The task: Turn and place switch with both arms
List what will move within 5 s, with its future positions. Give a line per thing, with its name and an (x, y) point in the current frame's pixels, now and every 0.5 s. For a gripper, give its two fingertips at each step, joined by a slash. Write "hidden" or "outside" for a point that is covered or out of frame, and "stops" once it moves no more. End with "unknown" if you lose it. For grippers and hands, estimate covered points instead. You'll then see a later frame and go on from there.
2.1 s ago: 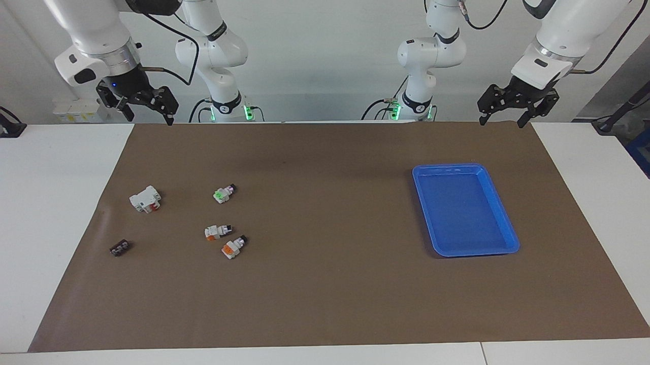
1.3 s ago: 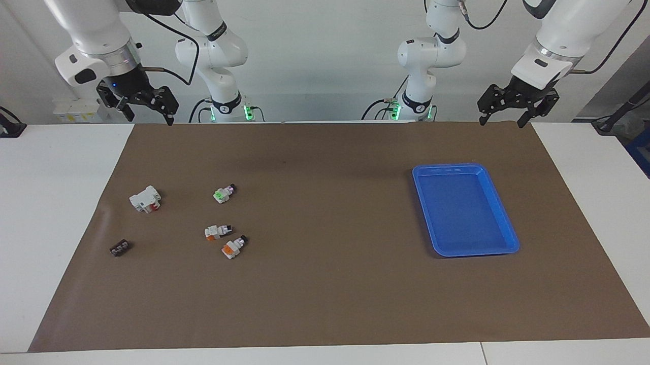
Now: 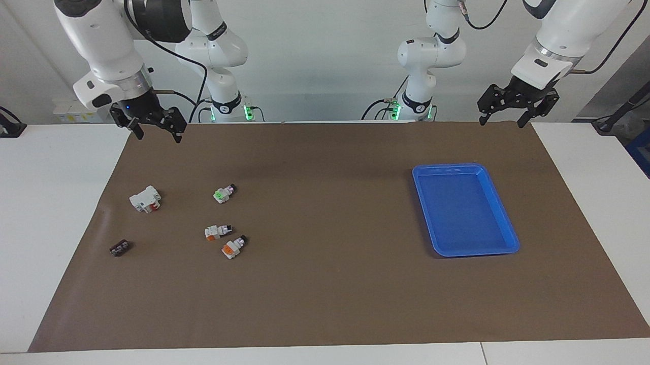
white switch with green block and black knob: (223, 194) (223, 194) (223, 194) (223, 194) (223, 194) (223, 194) (223, 193) (230, 189) (267, 182) (313, 164) (346, 148)
robot's left gripper: (483, 123)/(519, 125) (483, 123)/(519, 125) (483, 123)/(519, 125) (483, 123)/(519, 125) (483, 123)/(519, 125) (482, 122)/(518, 124) (481, 119)/(517, 121) (477, 118)/(513, 121) (454, 116)/(486, 120) (413, 118)/(435, 124) (398, 123)/(414, 129)
robot's right gripper: (153, 151)/(188, 153) (175, 175)/(207, 165) (195, 191)/(209, 168) (212, 203)/(210, 181) (224, 202)/(218, 182) (225, 201)/(219, 182) (224, 197)/(221, 187) (226, 194)/(224, 185) (267, 190)/(266, 180) (312, 170)/(313, 160) (346, 155)/(346, 146)

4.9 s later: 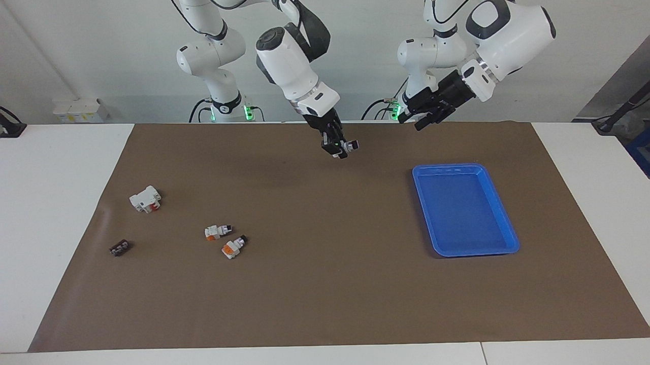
white switch with green block and black knob: (344, 149) (362, 139) stops
robot's left gripper: (400, 122)/(417, 128) (377, 133)/(388, 138) (378, 135)/(385, 138) (377, 137)/(384, 140) (380, 140)/(381, 140) (380, 140)/(381, 141) (379, 141)/(381, 141) (380, 142)/(382, 142) (378, 141)/(380, 141) (376, 136)/(377, 136) (377, 135)/(378, 135)
robot's right gripper: (344, 156)/(344, 147) (362, 147)/(363, 137) stops

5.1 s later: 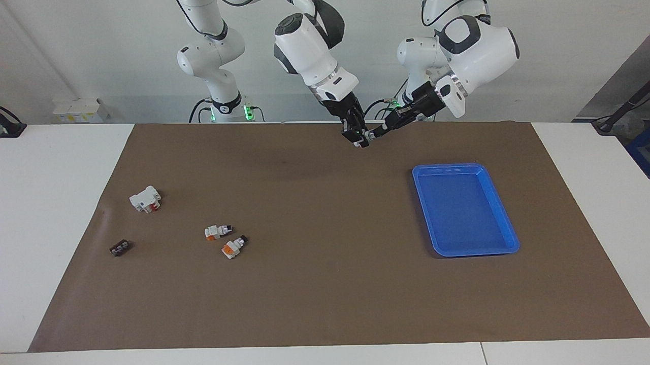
white switch with green block and black knob: (366, 138) (366, 137) (365, 136) (364, 137) (364, 138) (364, 140) (364, 144) (380, 150) (410, 161) (436, 168) (443, 175)
robot's left gripper: (377, 135)/(378, 135) (377, 135)/(378, 133) (378, 134)/(377, 131) (378, 134)/(376, 131) (377, 135)/(375, 132) (377, 135)/(375, 132) (381, 139)/(378, 136) (394, 146)/(392, 144) (418, 156)/(416, 153) (445, 163)/(444, 160) (450, 172)/(450, 169)
robot's right gripper: (365, 145)/(366, 136) (366, 145)/(367, 135) (365, 144)/(367, 134) (365, 144)/(366, 135) (364, 145)/(366, 136) (364, 145)/(366, 136) (362, 142)/(367, 120) (316, 148)/(328, 124) (233, 181)/(259, 159) (179, 176)/(215, 168) (131, 137)/(170, 135)

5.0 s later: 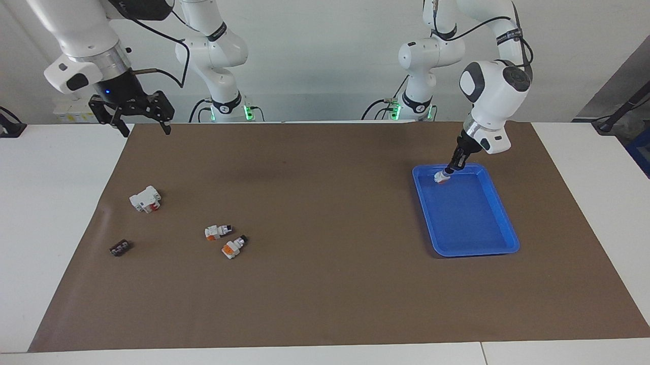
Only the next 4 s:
robot's left gripper: (450, 172)/(450, 170) (451, 178)/(454, 173) (461, 183)/(473, 169) (457, 179)/(474, 169) (459, 173)/(491, 173) (470, 162)/(508, 164) (478, 147)/(514, 148) (484, 133)/(521, 134) (484, 126)/(520, 127)
robot's right gripper: (130, 136)/(169, 134) (129, 127)/(166, 127) (127, 124)/(166, 125) (132, 124)/(170, 125) stops

